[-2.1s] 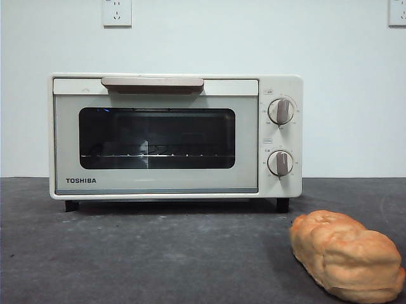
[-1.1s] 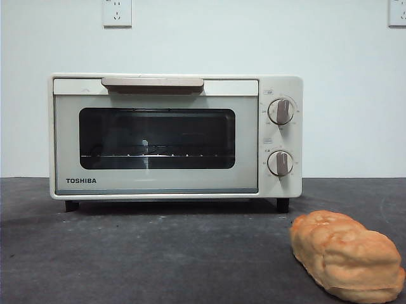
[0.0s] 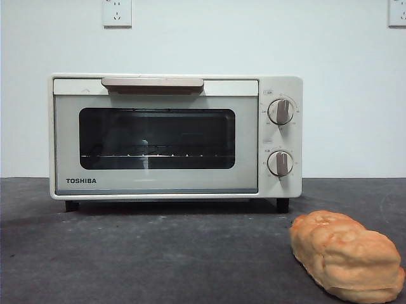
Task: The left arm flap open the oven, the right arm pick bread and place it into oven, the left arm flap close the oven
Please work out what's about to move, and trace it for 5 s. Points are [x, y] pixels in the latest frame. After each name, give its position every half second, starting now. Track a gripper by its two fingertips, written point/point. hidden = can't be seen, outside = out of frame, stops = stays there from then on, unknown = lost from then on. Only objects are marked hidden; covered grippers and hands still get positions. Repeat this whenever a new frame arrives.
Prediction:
golden bread loaf: [346, 257] [346, 257] [346, 257] [348, 257] [345, 232] [344, 140] [346, 22] [353, 6] stops
oven door with glass window: [156, 136] [156, 136] [156, 136] [156, 136] [156, 136] [156, 136] [156, 136] [156, 136] [156, 136] [155, 136] [149, 157]
left gripper: outside outside outside outside outside outside [106, 39]/[109, 36] [126, 72]/[130, 70] [135, 78]/[138, 76] [148, 84]/[152, 82] [153, 113]/[159, 110]
right gripper: outside [344, 154]/[404, 182] [311, 193]/[374, 209] [294, 239]/[357, 239] [298, 223]/[351, 215] [302, 132]/[350, 125] [306, 17]/[355, 14] [315, 2]/[362, 0] stops

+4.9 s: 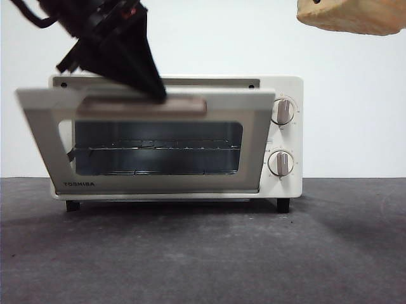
golden bread loaf: [353, 6] [352, 7] [277, 47] [205, 107] [188, 127] [199, 143] [197, 147] stops
oven door with glass window: [150, 139] [147, 203] [147, 209] stops
left gripper: [159, 100]/[164, 98] [136, 142]/[143, 138] [47, 66]/[52, 63] outside outside outside outside outside [27, 72]/[32, 67] outside [3, 221]/[4, 217]
right gripper: [317, 2]/[363, 0] [316, 3]/[362, 1] [242, 47]/[300, 48] [179, 104]/[227, 104] [173, 116]/[207, 124] [179, 133]/[219, 143] [174, 107]/[228, 120] [194, 22]/[254, 40] outside outside outside

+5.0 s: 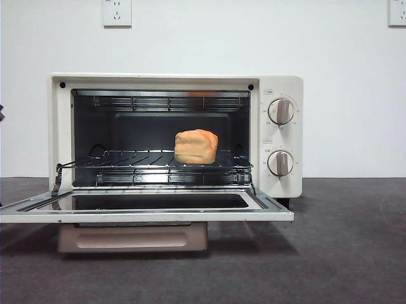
golden bread loaf: [197, 147] [197, 147] [198, 134] [197, 136] [197, 141] stops
oven door with glass window: [147, 210] [148, 208] [150, 154] [157, 135] stops
left gripper: [3, 221]/[4, 217] [16, 232]/[20, 226] [50, 186]/[52, 182] [63, 141]/[65, 137] [58, 134]/[60, 130] [47, 118]/[49, 114] outside outside outside outside outside
right gripper: outside outside outside outside outside outside [311, 11]/[315, 16] [307, 7]/[311, 12] [304, 4]/[308, 9] outside outside

